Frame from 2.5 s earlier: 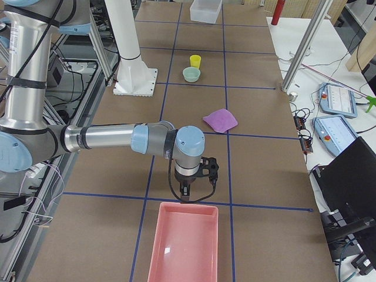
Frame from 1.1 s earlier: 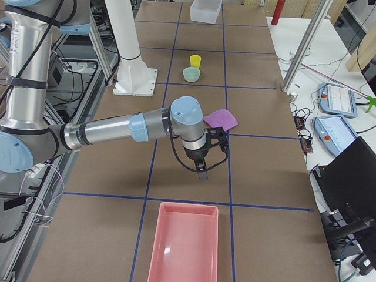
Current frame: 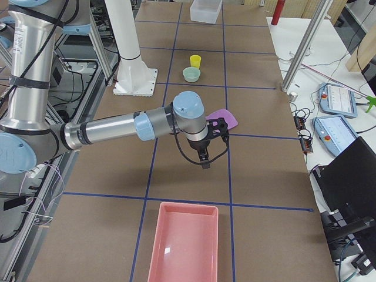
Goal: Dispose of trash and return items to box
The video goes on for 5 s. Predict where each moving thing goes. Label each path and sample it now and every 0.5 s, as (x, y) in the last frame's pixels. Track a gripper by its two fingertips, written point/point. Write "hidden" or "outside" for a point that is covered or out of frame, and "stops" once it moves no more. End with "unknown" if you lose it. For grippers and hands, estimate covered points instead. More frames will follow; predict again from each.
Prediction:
yellow cup: (195, 61) (195, 61) (195, 61) (195, 61) (195, 61) (196, 57) (200, 44) (204, 31) (207, 21) (210, 12) (213, 3)
robot's left gripper: outside (208, 15)/(205, 18) (198, 37)/(198, 41) (196, 48)/(195, 54) (194, 53)/(193, 58) (193, 56)/(192, 58) (197, 51)/(197, 51) (202, 26)/(202, 27) (211, 5)/(210, 5) outside outside
robot's right gripper: (202, 148)/(207, 167) (211, 130)/(212, 147) (212, 125)/(212, 140) stops

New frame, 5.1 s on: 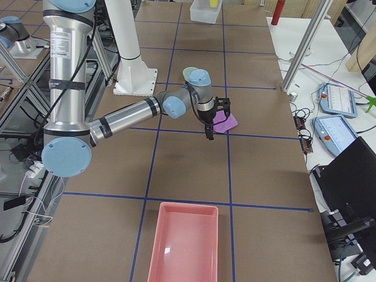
robot's left gripper: outside outside outside outside outside outside outside/(211, 1) (203, 24)/(203, 29) (194, 47)/(193, 53) (190, 58)/(189, 65) (191, 65)/(190, 71)

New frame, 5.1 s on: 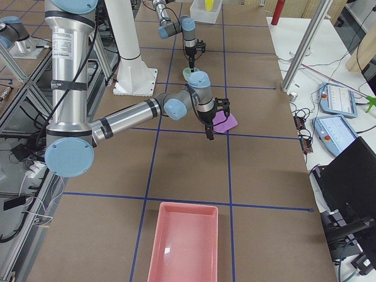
pale green bowl: (192, 74) (192, 73) (196, 54) (201, 33) (205, 12) (207, 3) (207, 3) (206, 5) (205, 8) (205, 9) (206, 11)
robot's left gripper: (191, 66)/(190, 71) (191, 69)/(191, 69) (193, 56)/(193, 56) (199, 32)/(199, 32) (206, 9)/(206, 9) outside (208, 1)/(208, 1) (206, 3)/(206, 3) (206, 4)/(206, 4) (207, 4)/(207, 5) outside/(210, 2)

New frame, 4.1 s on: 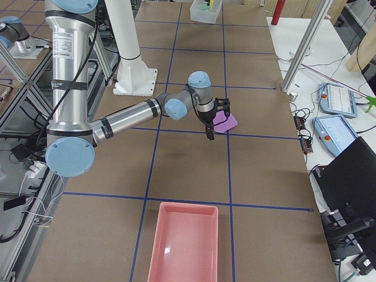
purple cloth: (221, 120) (221, 120) (221, 120) (221, 120) (221, 120) (221, 120) (221, 120) (221, 119) (220, 121) (217, 131) (214, 142)
robot's left gripper: (206, 4)/(206, 5) (209, 3)/(207, 5) outside/(211, 0) outside outside outside stops
robot's right gripper: (211, 125)/(212, 139) (211, 125)/(212, 139) (212, 125)/(212, 139) (212, 125)/(213, 139) (215, 118)/(215, 131) (223, 104)/(222, 116) (225, 106)/(224, 116) (224, 112)/(224, 114) (222, 100)/(222, 101) (222, 102)/(222, 103) (220, 134)/(220, 135)

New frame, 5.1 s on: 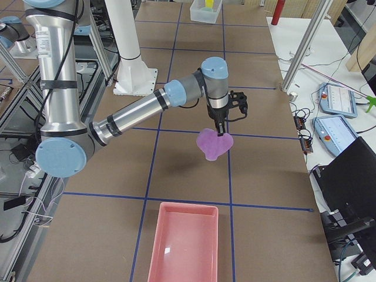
purple cloth: (214, 143) (197, 185) (185, 216) (183, 227) (181, 238) (180, 243) stops
robot's right gripper: (220, 142)/(220, 142) (205, 187)/(205, 188) (186, 224)/(187, 225) (183, 235)/(184, 236) (195, 206)/(197, 224) (201, 172)/(201, 193) (194, 176)/(197, 195) (189, 183)/(192, 202) (187, 187)/(189, 208) stops

